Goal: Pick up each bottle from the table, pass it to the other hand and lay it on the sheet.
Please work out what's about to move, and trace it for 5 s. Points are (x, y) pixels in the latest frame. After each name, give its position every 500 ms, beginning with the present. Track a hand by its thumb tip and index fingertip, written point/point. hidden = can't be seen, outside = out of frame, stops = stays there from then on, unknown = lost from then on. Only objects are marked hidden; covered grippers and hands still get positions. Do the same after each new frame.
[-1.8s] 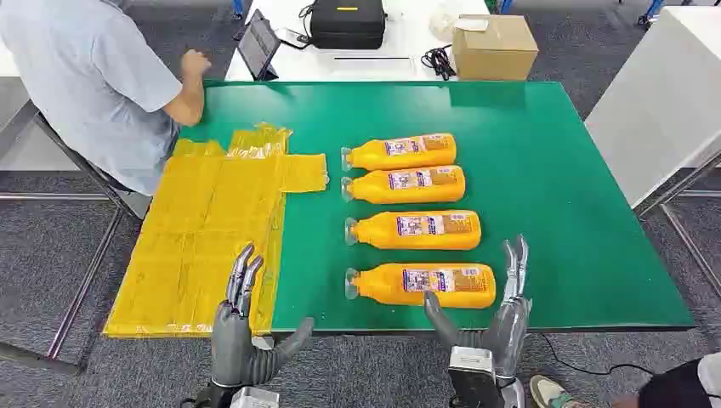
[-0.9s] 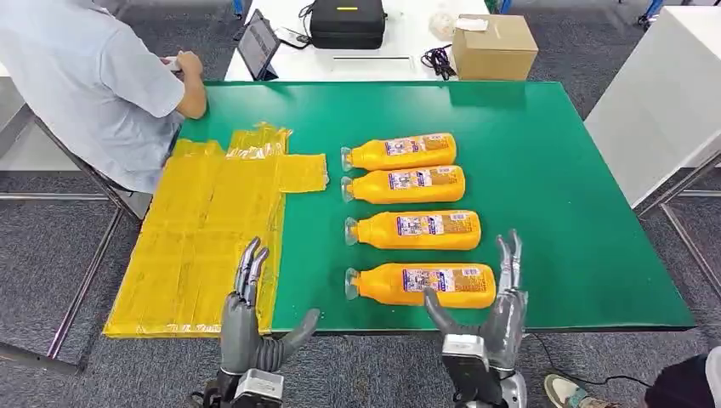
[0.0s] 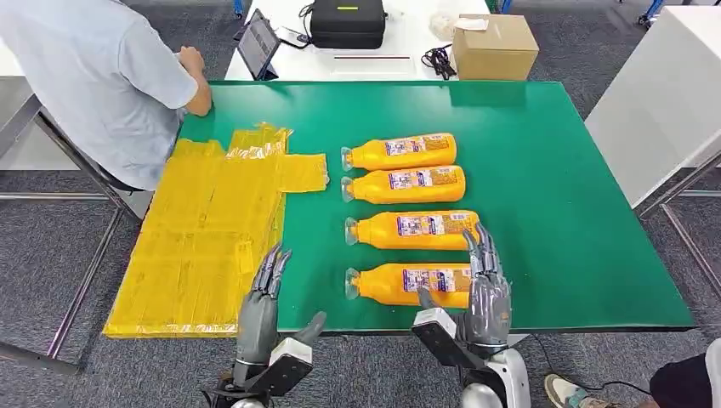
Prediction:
left robot hand: (322, 314)/(290, 252) (320, 316)/(293, 254) (328, 311)/(299, 247) (335, 308)/(305, 245) (343, 309)/(315, 244) (351, 310)/(325, 244) (356, 311)/(331, 243) (360, 310)/(336, 242) (364, 310)/(340, 242) (365, 307)/(336, 238) (362, 301)/(328, 233)
right robot hand: (422, 289)/(466, 232) (424, 311)/(461, 246) (430, 314)/(460, 252) (430, 308)/(453, 245) (433, 310)/(452, 250) (436, 311)/(452, 256) (442, 311)/(454, 259) (452, 310)/(457, 259) (461, 308)/(461, 260) (461, 309)/(459, 262) (456, 312)/(455, 265)

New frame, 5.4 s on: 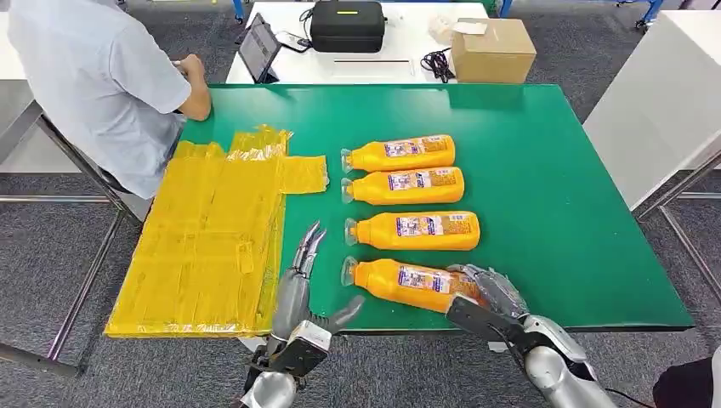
orange detergent bottle: (418, 285) (416, 283) (415, 266) (404, 247) (382, 243) (359, 238) (319, 243) (291, 249) (287, 250) (293, 252) (302, 256)
left robot hand: (360, 299)/(324, 231) (347, 290)/(303, 227) (323, 279)/(266, 228) (317, 284)/(267, 240) (317, 288)/(284, 244) (318, 292)/(302, 248) (313, 278)/(294, 218) (308, 272)/(285, 195) (308, 273)/(285, 205) (317, 272)/(292, 215) (329, 276)/(304, 220)
right robot hand: (453, 314)/(449, 268) (451, 313)/(447, 266) (450, 302)/(451, 252) (439, 287)/(445, 235) (418, 280)/(423, 227) (397, 273)/(401, 218) (365, 277)/(362, 219) (344, 284)/(337, 225) (340, 286)/(333, 228) (344, 295)/(339, 228) (352, 305)/(353, 228)
seated person's right hand: (180, 61)/(190, 55) (179, 60)/(190, 55) (178, 59)/(189, 54) (178, 56)/(190, 50) (181, 48)/(193, 42) (185, 41)/(197, 34) (218, 30)/(231, 22) (241, 24)/(253, 16) (221, 33)/(232, 31) (220, 30)/(231, 29) (238, 16)/(252, 14)
seated person's left hand: (177, 62)/(184, 69) (175, 61)/(182, 67) (173, 59)/(181, 64) (173, 55)/(180, 61) (174, 47)/(180, 55) (174, 38)/(180, 49) (177, 45)/(179, 57) (182, 55)/(179, 67) (175, 66)/(178, 73) (176, 81)/(183, 87) (186, 92)/(190, 100)

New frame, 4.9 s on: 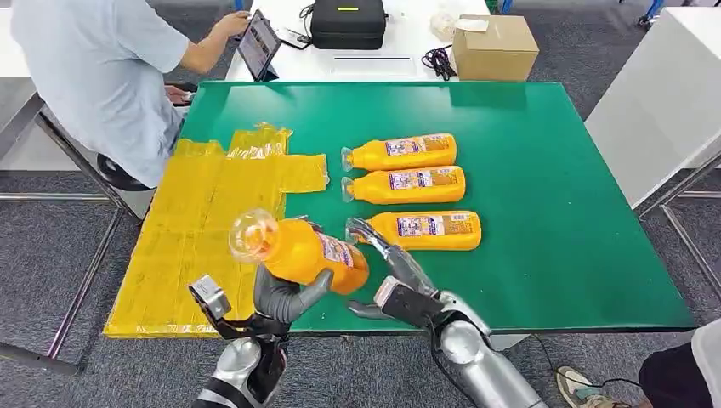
orange detergent bottle: (300, 254) (310, 264) (293, 254) (246, 245) (219, 242) (217, 239) (218, 237) (221, 239) (224, 243) (228, 247) (232, 249)
left robot hand: (329, 273)/(302, 218) (331, 290)/(311, 230) (304, 283)/(302, 225) (265, 274)/(268, 221) (246, 269)/(245, 221) (251, 264)/(246, 215) (257, 261)/(250, 210) (259, 263)/(254, 213) (264, 265)/(260, 220) (268, 268)/(268, 223) (282, 274)/(287, 227)
right robot hand: (349, 304)/(348, 227) (364, 308)/(374, 232) (367, 304)/(384, 231) (365, 298)/(383, 224) (364, 293)/(381, 218) (367, 289)/(384, 215) (370, 286)/(388, 213) (372, 284)/(391, 213) (374, 282)/(393, 212) (373, 282)/(392, 213) (379, 289)/(399, 221)
seated person's right hand: (237, 17)/(249, 15) (246, 11)/(264, 10) (233, 9)/(247, 18) (235, 10)/(248, 18) (238, 10)/(251, 18) (237, 16)/(249, 23) (225, 27)/(237, 35) (221, 47)/(233, 55) (224, 73)/(235, 78) stops
seated person's left hand: (186, 92)/(190, 100) (186, 92)/(190, 99) (187, 91)/(191, 98) (187, 91)/(191, 97) (188, 92)/(193, 98) (189, 94)/(194, 101) outside outside (203, 56)/(215, 48) (241, 30)/(255, 29) (206, 69)/(214, 74)
second person's hand with red bracelet: outside outside (718, 180)/(711, 189) (672, 154)/(649, 166) (654, 163)/(633, 176) (632, 184)/(614, 197) (630, 189)/(613, 202) (642, 179)/(624, 194) (653, 169)/(634, 186) (717, 135)/(706, 143) outside

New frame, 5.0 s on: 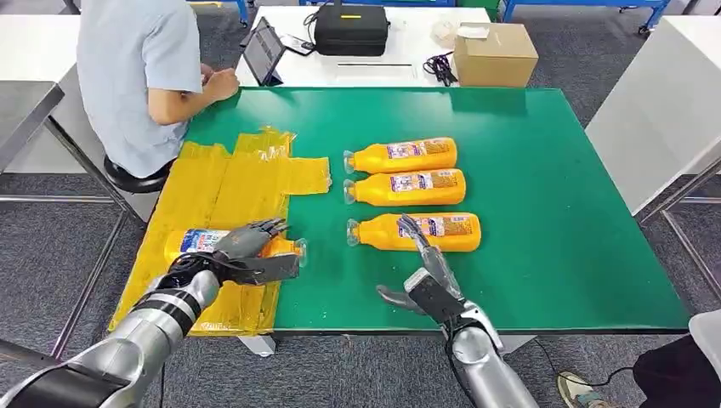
orange detergent bottle: (232, 249) (232, 249) (231, 249) (231, 249) (231, 249) (230, 247) (224, 234) (229, 140) (232, 130) stops
orange detergent bottle: (416, 230) (416, 230) (416, 230) (416, 230) (419, 236) (427, 248) (428, 246) (430, 243) (436, 241) (437, 243) (429, 243)
left robot hand: (282, 274)/(287, 227) (288, 276)/(299, 230) (328, 276)/(331, 206) (356, 282)/(338, 206) (367, 294)/(342, 215) (379, 308)/(352, 230) (390, 312)/(368, 233) (393, 318)/(377, 239) (397, 321)/(382, 241) (399, 322)/(384, 243) (400, 324)/(385, 246)
right robot hand: (379, 289)/(399, 221) (382, 289)/(402, 222) (390, 290)/(413, 226) (403, 283)/(424, 221) (419, 280)/(432, 217) (433, 271)/(440, 206) (428, 267)/(439, 207) (441, 274)/(448, 218) (461, 277)/(471, 226) (470, 283)/(474, 229) (463, 288)/(466, 230)
seated person's right hand: (225, 71)/(237, 76) (225, 69)/(235, 73) (224, 66)/(234, 70) (272, 117)/(278, 130) (350, 206)/(349, 232) (351, 232)/(346, 255) (267, 238)/(249, 248) (255, 116)/(253, 128) (244, 51)/(257, 59) (232, 16)/(243, 20) (216, 16)/(226, 21)
seated person's left hand: (206, 69)/(214, 74) (241, 29)/(256, 24) (237, 24)/(251, 19) (232, 21)/(247, 15) (225, 19)/(242, 8) outside (167, 36)/(178, 25) (186, 71)/(197, 70) (187, 90)/(194, 96) stops

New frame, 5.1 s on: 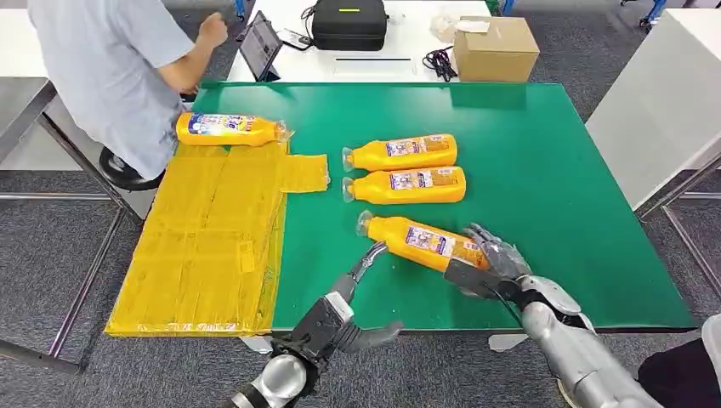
orange detergent bottle: (427, 243) (418, 242) (417, 242) (418, 243) (419, 246) (422, 243) (430, 240) (408, 256) (391, 248) (374, 245) (356, 245)
left robot hand: (400, 325)/(385, 247) (401, 326)/(386, 247) (402, 327)/(388, 249) (402, 328)/(386, 252) (400, 327)/(385, 251) (400, 327)/(384, 249) (399, 323)/(382, 247) (360, 274)/(319, 219) (339, 272)/(300, 239) (330, 272)/(297, 245) (321, 272)/(295, 247)
right robot hand: (462, 289)/(464, 230) (454, 291)/(454, 231) (455, 293)/(454, 233) (447, 289)/(455, 229) (444, 284)/(449, 239) (446, 282)/(454, 239) (454, 277)/(462, 234) (434, 291)/(442, 250) (419, 284)/(426, 241) (406, 282)/(410, 238) (392, 282)/(393, 237)
seated person's right hand: (213, 16)/(223, 21) (210, 79)/(220, 83) (210, 79)/(221, 85) (210, 79)/(221, 85) (210, 79)/(221, 85) (211, 80)/(222, 86) (212, 82)/(223, 87) (211, 80)/(222, 86) (210, 79)/(221, 85) (193, 57)/(205, 59) (180, 39)/(192, 39)
seated person's left hand: (187, 89)/(195, 92) (195, 79)/(205, 81) (186, 91)/(196, 94) (186, 91)/(196, 94) (186, 91)/(196, 94) (187, 92)/(197, 95) (188, 94)/(198, 96) (186, 91)/(196, 94) (185, 90)/(195, 92) (178, 58)/(192, 62) (173, 31)/(189, 37)

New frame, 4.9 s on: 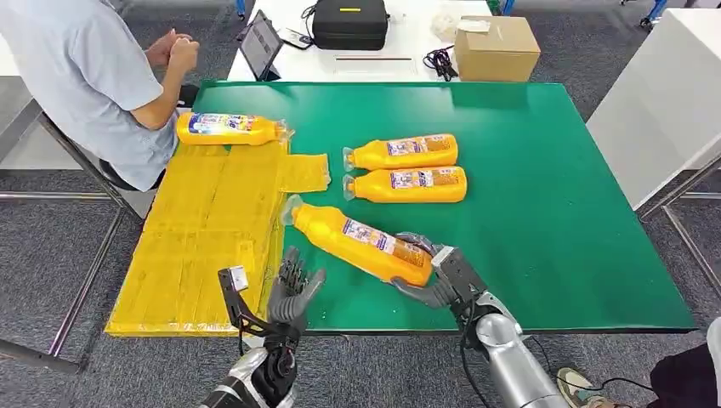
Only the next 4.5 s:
orange detergent bottle: (360, 242) (336, 254) (317, 258) (311, 258) (306, 255) (297, 246) (294, 241) (296, 239) (270, 239) (238, 240)
left robot hand: (322, 273)/(294, 249) (316, 270)/(300, 240) (310, 270)/(302, 231) (308, 268)/(301, 227) (310, 267)/(297, 226) (315, 263)/(286, 219) (313, 263)/(284, 213) (308, 266)/(287, 208) (280, 269)/(276, 214) (250, 274)/(263, 223)
right robot hand: (395, 281)/(398, 236) (376, 289)/(374, 240) (362, 292)/(357, 242) (357, 295)/(351, 242) (357, 300)/(354, 243) (361, 307)/(367, 244) (363, 309)/(375, 244) stops
seated person's right hand: (180, 39)/(193, 39) (179, 39)/(190, 39) (181, 38)/(192, 37) (182, 37)/(193, 35) (180, 39)/(190, 38) (183, 35)/(193, 33) (183, 35)/(193, 33) (181, 36)/(192, 35) (191, 53)/(202, 54) (201, 72)/(213, 76)
seated person's left hand: (172, 32)/(189, 37) (175, 31)/(186, 34) (177, 32)/(187, 33) (178, 33)/(189, 33) (178, 33)/(188, 33) (177, 34)/(187, 34) (176, 36)/(186, 36) (175, 38)/(185, 38) (179, 60)/(190, 60) (185, 83)/(196, 85)

